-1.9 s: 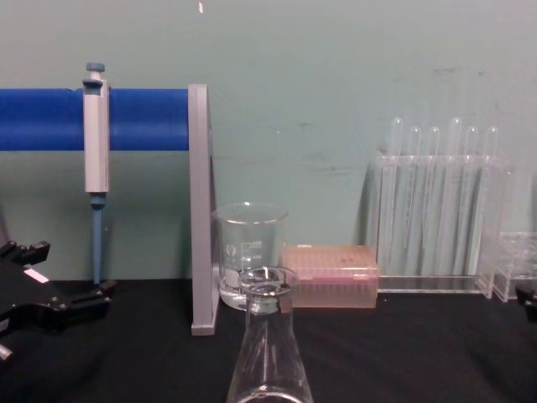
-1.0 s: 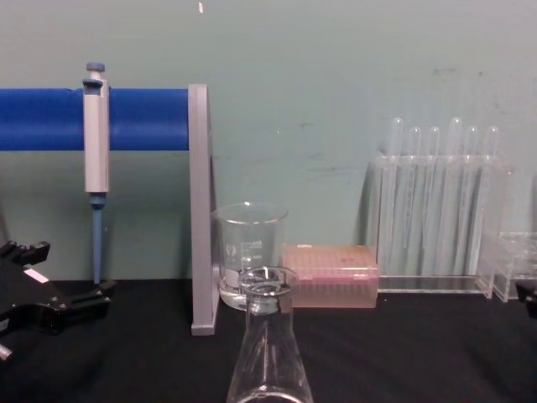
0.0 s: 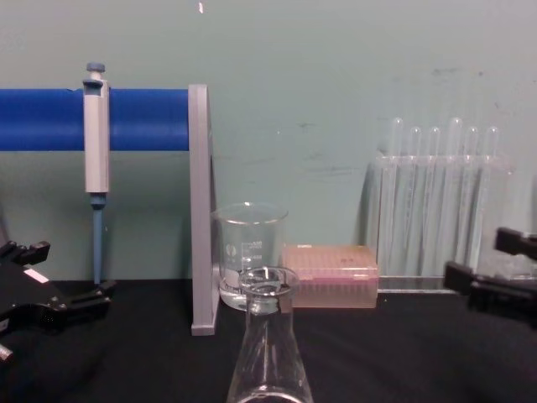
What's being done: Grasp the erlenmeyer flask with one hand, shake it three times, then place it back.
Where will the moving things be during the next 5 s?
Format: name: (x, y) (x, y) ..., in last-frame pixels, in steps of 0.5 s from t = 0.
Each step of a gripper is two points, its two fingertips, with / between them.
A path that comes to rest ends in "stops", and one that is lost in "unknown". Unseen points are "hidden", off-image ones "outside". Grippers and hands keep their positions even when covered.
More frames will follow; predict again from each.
robot's right gripper: (454, 270)/(506, 235) (369, 297)/(411, 250) (312, 316)/(352, 267) (292, 324)/(331, 275) (276, 328)/(315, 279) (260, 329)/(299, 280) (247, 335)/(285, 286) (241, 336)/(280, 287) (238, 329)/(278, 282) stops

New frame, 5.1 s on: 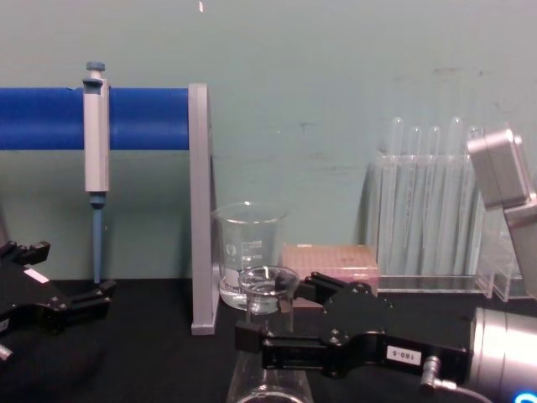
glass erlenmeyer flask: (269, 371) (269, 371) (271, 369) (265, 357) (263, 331) (297, 274) (342, 251) (349, 255) (288, 269) (245, 277) (248, 277)
robot's right gripper: (237, 327)/(277, 280) (242, 318)/(269, 286) (247, 313)/(265, 291) (247, 313)/(265, 291) (240, 271)/(259, 251) (280, 196)/(304, 181) (334, 180)/(362, 167) (348, 182)/(376, 170) (289, 194)/(317, 180) (182, 211)/(212, 193) (220, 201)/(250, 184)

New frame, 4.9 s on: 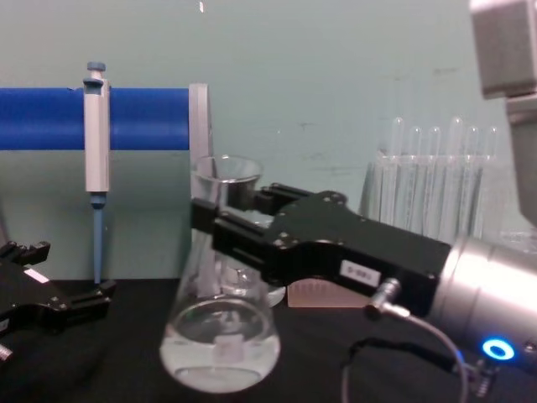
glass erlenmeyer flask: (222, 281) (355, 262) (488, 243) (460, 248) (319, 264) (254, 279) (253, 274) (361, 242) (438, 234) (400, 241) (312, 256)
robot's right gripper: (199, 206)/(230, 189) (344, 178)/(376, 164) (478, 176)/(515, 165) (446, 179)/(481, 168) (301, 193)/(333, 180) (193, 213)/(226, 197) (220, 202)/(253, 187) (347, 172)/(378, 159) (427, 166)/(460, 154) (396, 170)/(428, 158) (294, 184)/(324, 171)

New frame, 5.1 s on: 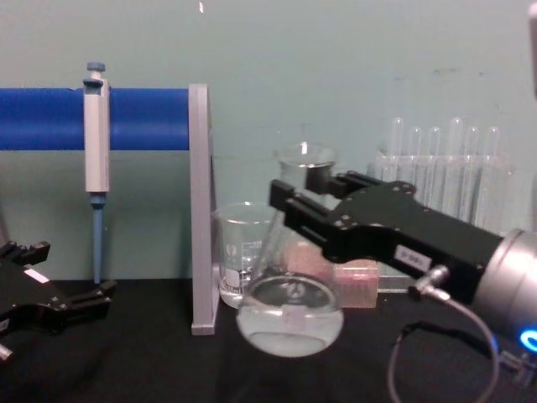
glass erlenmeyer flask: (294, 259) (253, 271) (244, 280) (242, 306) (239, 333) (245, 351) (247, 362) (245, 371) (245, 377) stops
robot's right gripper: (276, 188)/(306, 174) (231, 200)/(262, 185) (222, 208)/(253, 192) (208, 238)/(237, 219) (209, 269)/(236, 247) (217, 289)/(242, 265) (218, 303)/(242, 279) (216, 313)/(240, 289) (216, 322)/(240, 297) (218, 325)/(242, 301) (218, 326)/(242, 302)

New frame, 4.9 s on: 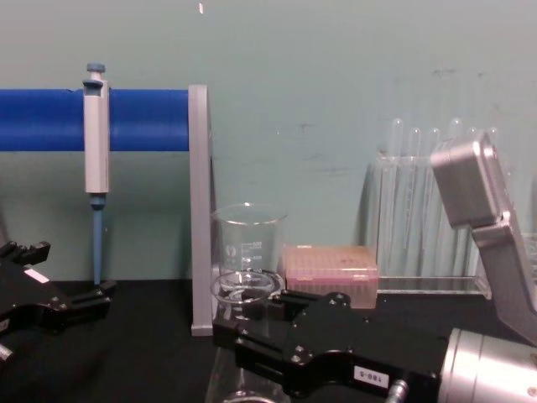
robot's right gripper: (218, 326)/(242, 302) (218, 326)/(242, 302) (214, 334)/(244, 304) (203, 346)/(256, 292) (203, 344)/(256, 290) (209, 344)/(263, 290) (249, 356)/(303, 302) (344, 305)/(405, 267) (391, 274)/(457, 246) (421, 280)/(488, 259) (426, 300)/(491, 284)

